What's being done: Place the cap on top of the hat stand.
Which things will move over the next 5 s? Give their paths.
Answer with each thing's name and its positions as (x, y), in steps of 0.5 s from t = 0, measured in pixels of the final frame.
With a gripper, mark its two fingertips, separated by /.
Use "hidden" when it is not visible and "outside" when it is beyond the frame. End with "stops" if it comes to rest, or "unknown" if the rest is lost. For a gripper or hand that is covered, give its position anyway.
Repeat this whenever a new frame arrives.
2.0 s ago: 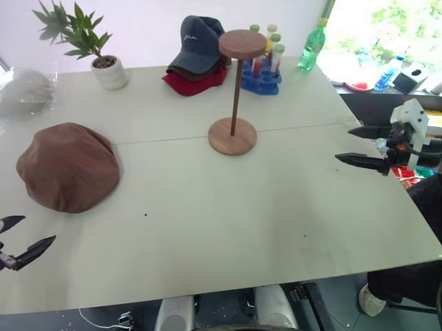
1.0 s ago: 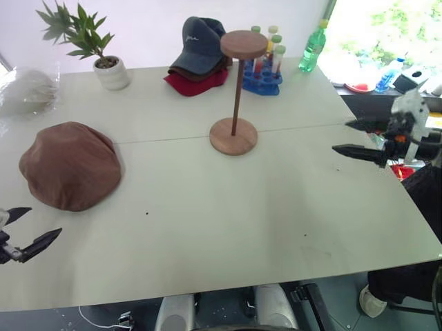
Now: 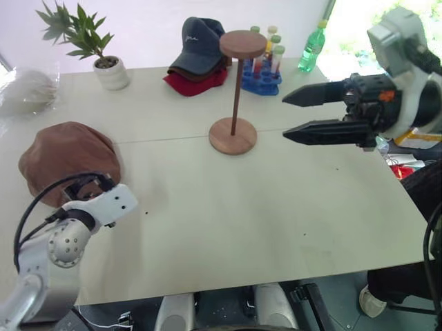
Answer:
brown flat cap: (69, 167) (69, 162) (69, 155) (69, 150) (68, 148) (61, 129) (85, 88) (165, 49) (246, 10) (252, 31) (246, 57)
left gripper: (75, 183)/(105, 201) (64, 174)/(93, 192) (57, 159)/(83, 180) (53, 147)/(77, 170) (57, 147)/(73, 163) (56, 137)/(62, 142) (77, 98)/(83, 104) (144, 49)/(148, 56) (211, 0)/(213, 8) (224, 25)/(224, 33) (223, 54)/(222, 61)
right gripper: (282, 100)/(282, 134) (279, 98)/(279, 132) (276, 95)/(275, 128) (274, 93)/(272, 126) (273, 91)/(271, 125) (278, 91)/(276, 124) (296, 86)/(293, 118) (323, 72)/(317, 100) (351, 58)/(341, 83) (353, 54)/(342, 78) (358, 49)/(344, 73)

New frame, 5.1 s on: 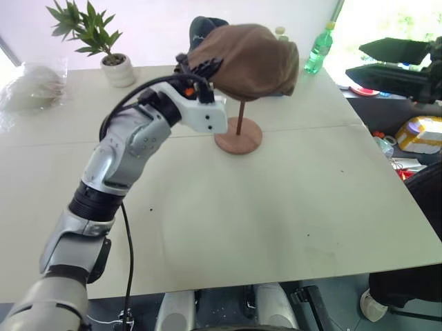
left gripper: (223, 59)/(222, 67) (206, 54)/(218, 99) (162, 46)/(186, 98) (128, 46)/(141, 84) (88, 44)/(87, 64) (99, 51)/(100, 76) (115, 61)/(117, 91) (103, 22)/(114, 47) (93, 12)/(106, 37) (95, 20)/(109, 42) (94, 18)/(109, 40)
right gripper: (358, 48)/(345, 72) (354, 46)/(341, 70) (347, 52)/(336, 79) (301, 64)/(292, 102) (242, 84)/(235, 134) (230, 86)/(227, 116) (220, 91)/(222, 101) (228, 80)/(230, 91) (243, 46)/(243, 63) (253, 59)/(248, 86) (261, 62)/(250, 102)

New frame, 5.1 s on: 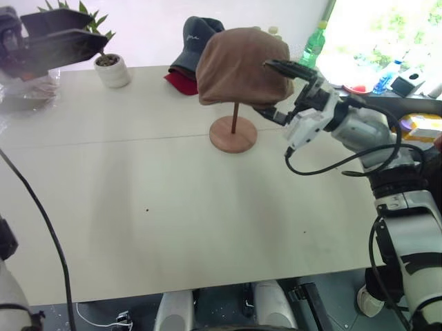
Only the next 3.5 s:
brown flat cap: (244, 68) (242, 70) (242, 69) (237, 63) (233, 62) (238, 71) stops
left gripper: (94, 18)/(109, 39) (104, 24)/(118, 45) (115, 28)/(127, 49) (116, 29)/(128, 50) (113, 30)/(126, 51) (110, 30)/(123, 54) (103, 36)/(116, 62) (98, 42)/(108, 67)
right gripper: (263, 63)/(250, 105) (261, 78)/(247, 119) (243, 81)/(235, 111) (234, 81)/(236, 94) (234, 81)/(236, 95) (254, 84)/(245, 108) (309, 76)/(294, 109) (360, 78)/(354, 105)

